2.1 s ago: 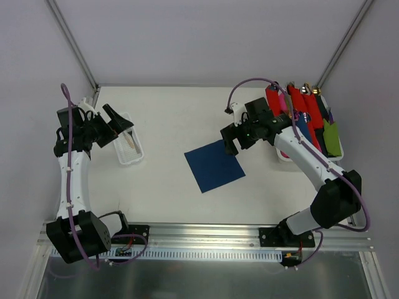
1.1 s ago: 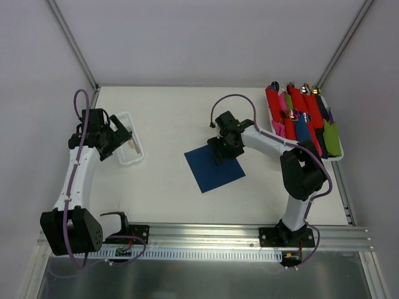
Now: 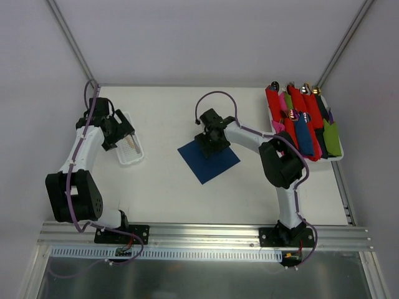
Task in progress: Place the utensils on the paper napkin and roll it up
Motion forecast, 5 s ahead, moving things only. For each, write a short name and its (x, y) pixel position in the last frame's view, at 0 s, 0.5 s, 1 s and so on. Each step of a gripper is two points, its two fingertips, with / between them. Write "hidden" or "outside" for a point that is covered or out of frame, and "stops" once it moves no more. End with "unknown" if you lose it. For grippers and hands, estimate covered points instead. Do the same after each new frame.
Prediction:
spoon with wooden handle: (126, 135) (126, 135) (130, 121) (135, 103) (141, 86) (171, 88) (186, 83) (196, 81) (207, 86) (203, 100) (201, 102)
robot's left gripper: (117, 145)/(133, 133) (122, 135)/(127, 131) (121, 134)/(126, 132) (124, 136)/(125, 135) (138, 89)/(139, 88) (171, 90)/(170, 90) (193, 82)/(193, 82) (195, 85)/(192, 80) (180, 82)/(185, 78) (192, 107)/(199, 104) (195, 106)/(202, 103)
robot's right gripper: (207, 157)/(219, 151) (194, 139)/(208, 132) (205, 140)/(219, 134) (205, 140)/(218, 134) (192, 126)/(202, 122) (186, 108)/(189, 111) (188, 101)/(187, 106) (192, 103)/(192, 103) (208, 109)/(209, 109) (205, 120)/(207, 120) (203, 121)/(204, 121)

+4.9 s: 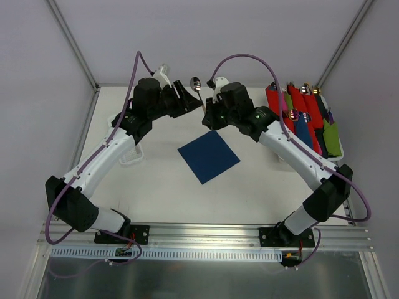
spoon with wooden handle: (201, 102) (199, 103) (202, 102) (206, 102) (205, 101) (204, 102) (203, 103) (201, 105) (200, 106) (201, 121) (203, 137)
robot's left gripper: (194, 106)/(202, 103) (203, 107)/(204, 106) (208, 104)/(208, 104) (211, 104)/(211, 104) (209, 103)/(209, 103) (206, 102)/(208, 100) (201, 111)/(206, 108) (201, 112)/(204, 110) (202, 109)/(203, 109) (201, 114)/(201, 113) (204, 140)/(205, 140)
robot's right gripper: (204, 121)/(205, 121) (200, 124)/(202, 124) (197, 122)/(203, 120) (202, 119)/(203, 119) (200, 121)/(203, 120) (202, 122)/(202, 122) (201, 123)/(202, 123) (200, 124)/(201, 124) (198, 126)/(199, 126) (201, 123)/(215, 121) (249, 118)/(265, 120)

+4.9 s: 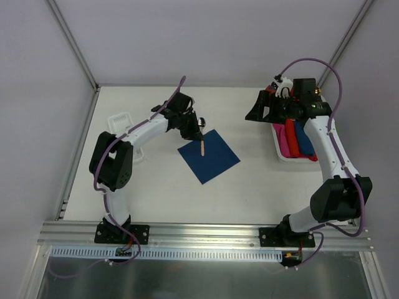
spoon with wooden handle: (202, 136) (206, 138) (209, 140) (210, 142) (211, 140) (211, 142) (209, 143) stops
robot's left gripper: (203, 139)/(204, 139) (208, 145)/(209, 144) (210, 143)/(211, 143) (211, 146)/(211, 146) (212, 144)/(213, 144) (211, 146)/(215, 145) (209, 146)/(217, 144) (200, 137)/(210, 135) (129, 120)/(136, 116) (130, 135)/(135, 132) (132, 138)/(136, 136)
robot's right gripper: (246, 118)/(262, 120) (253, 121)/(269, 124) (253, 122)/(270, 124) (253, 122)/(270, 125) (253, 123)/(270, 126) (253, 123)/(270, 126) (254, 123)/(270, 126) (253, 123)/(269, 126) (252, 124)/(268, 127) stops

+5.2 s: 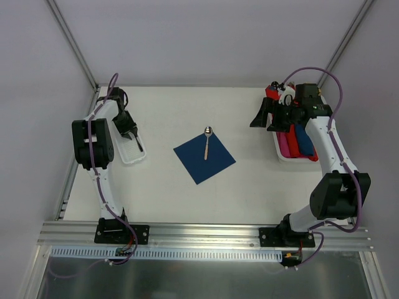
silver fork: (137, 139) (134, 138) (136, 129) (155, 122) (183, 134) (196, 145) (202, 149) (203, 148) (211, 146) (225, 156) (226, 161)
robot's left gripper: (132, 138)/(136, 136) (132, 137)/(132, 137) (134, 124)/(134, 124) (149, 117)/(149, 117) (190, 134)/(190, 134) (199, 143)/(199, 143) (203, 146)/(204, 145) (204, 145)/(205, 144) (175, 106)/(184, 98) (184, 109)/(192, 123) (214, 168)/(211, 185)
robot's right gripper: (251, 125)/(267, 129) (246, 126)/(262, 129) (241, 124)/(255, 126) (220, 132)/(231, 114) (205, 145)/(203, 128) (203, 165)/(197, 151) (200, 167)/(194, 157) (196, 157)/(196, 157) (202, 140)/(202, 140) (215, 149)/(215, 149) (207, 158)/(207, 158)

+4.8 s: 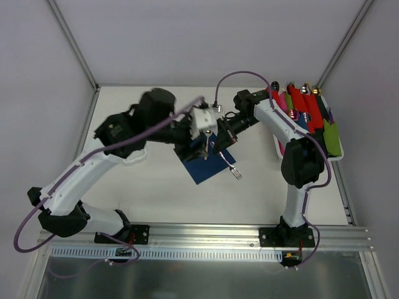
silver fork: (226, 161) hidden hidden hidden hidden hidden hidden (183, 133) (191, 136) (200, 138) (201, 141)
robot's left gripper: (205, 138)/(209, 155) (216, 167)/(212, 179) (215, 177)/(209, 188) (211, 189)/(205, 197) (208, 192)/(204, 197) (207, 192)/(206, 194) (205, 191)/(204, 192) (187, 139)/(188, 139) (192, 138)/(193, 138) (202, 140)/(202, 140) (204, 140)/(205, 140)
robot's right gripper: (213, 153)/(213, 153) (201, 166)/(201, 166) (195, 179)/(195, 179) (194, 185)/(194, 185) (193, 188)/(193, 188) (192, 189)/(192, 189) (196, 167)/(195, 168) (253, 99)/(260, 106) (256, 125)/(268, 130) stops

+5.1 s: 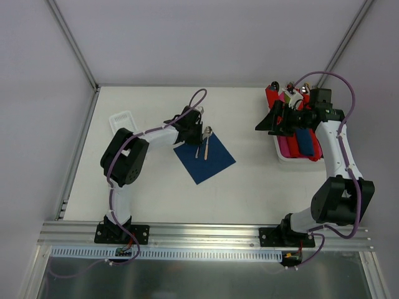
robot's left gripper: (202, 143)/(203, 143) (202, 141)/(203, 141) (203, 141)/(204, 141) (205, 142)/(205, 142) (204, 142)/(207, 142) (205, 142)/(208, 142) (204, 129)/(207, 129) (204, 141)/(208, 141) stops
robot's right gripper: (256, 128)/(268, 132) (256, 129)/(268, 133) (256, 129)/(268, 134) (256, 130)/(268, 135) (256, 130)/(268, 135) (255, 130)/(267, 135) (249, 133)/(260, 137) stops

